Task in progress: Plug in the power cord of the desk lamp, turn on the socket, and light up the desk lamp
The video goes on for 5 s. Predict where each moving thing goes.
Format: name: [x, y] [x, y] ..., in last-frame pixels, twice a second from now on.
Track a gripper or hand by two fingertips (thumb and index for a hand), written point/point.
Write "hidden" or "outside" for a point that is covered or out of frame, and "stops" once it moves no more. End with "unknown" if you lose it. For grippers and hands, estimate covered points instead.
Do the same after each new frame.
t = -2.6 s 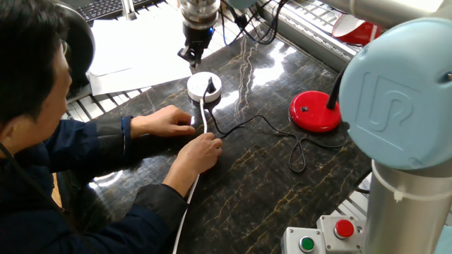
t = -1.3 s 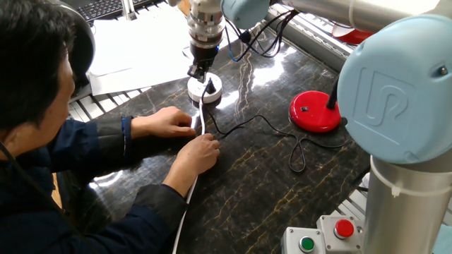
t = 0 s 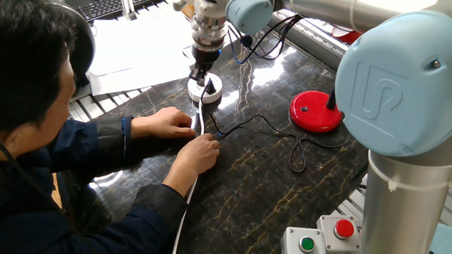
gripper: [200, 85]/[201, 85] [204, 83]/[205, 83] [202, 83]/[202, 83] [201, 85]/[202, 84] [201, 86]/[202, 86] [205, 83]/[206, 82] [212, 74]/[212, 74] [232, 59]/[232, 59] [251, 67]/[251, 66] [271, 71]/[271, 70] [275, 73]/[275, 72]

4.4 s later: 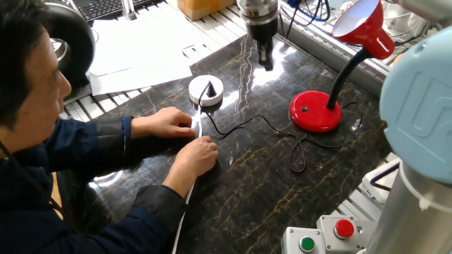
red gooseneck desk lamp: [340, 70] [340, 70] [340, 70] [340, 70] [340, 70] [340, 70] [345, 73] stops
hand on the right: [202, 138]/[210, 137] [202, 138]/[210, 137] [202, 138]/[210, 137] [219, 127]/[233, 129] [320, 87]/[338, 100] [352, 56]/[360, 68] [363, 60]/[362, 73] [341, 88]/[350, 95] [279, 106]/[293, 109] [202, 120]/[214, 120] [174, 127]/[183, 129]
gripper: [268, 70]/[269, 70] [274, 72]/[274, 71] [275, 72]/[275, 71] [277, 73]/[277, 72] [277, 74]/[277, 73] [278, 79]/[278, 79] [279, 78]/[279, 77] [284, 83]/[284, 83] [295, 91]/[295, 91] [300, 98]/[300, 98] [301, 102]/[301, 102]

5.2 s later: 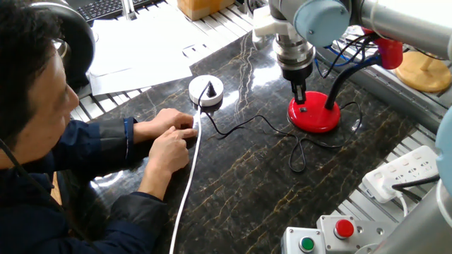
gripper: [300, 104]/[300, 103] [299, 98]/[299, 97] [295, 98]/[295, 97] [291, 96]/[291, 95] [287, 98]/[287, 97] [297, 104]/[298, 103] [299, 108]/[299, 108] [299, 110]/[299, 110] [298, 111]/[298, 110] [295, 101]/[295, 101] [269, 100]/[269, 100]

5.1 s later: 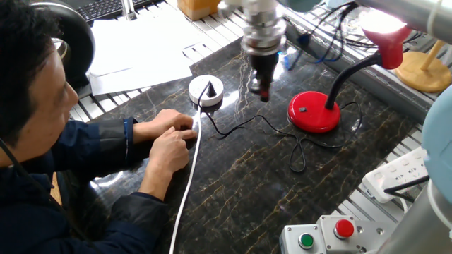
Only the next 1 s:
gripper: [264, 101]/[264, 100] [245, 103]/[245, 102] [239, 102]/[240, 102]

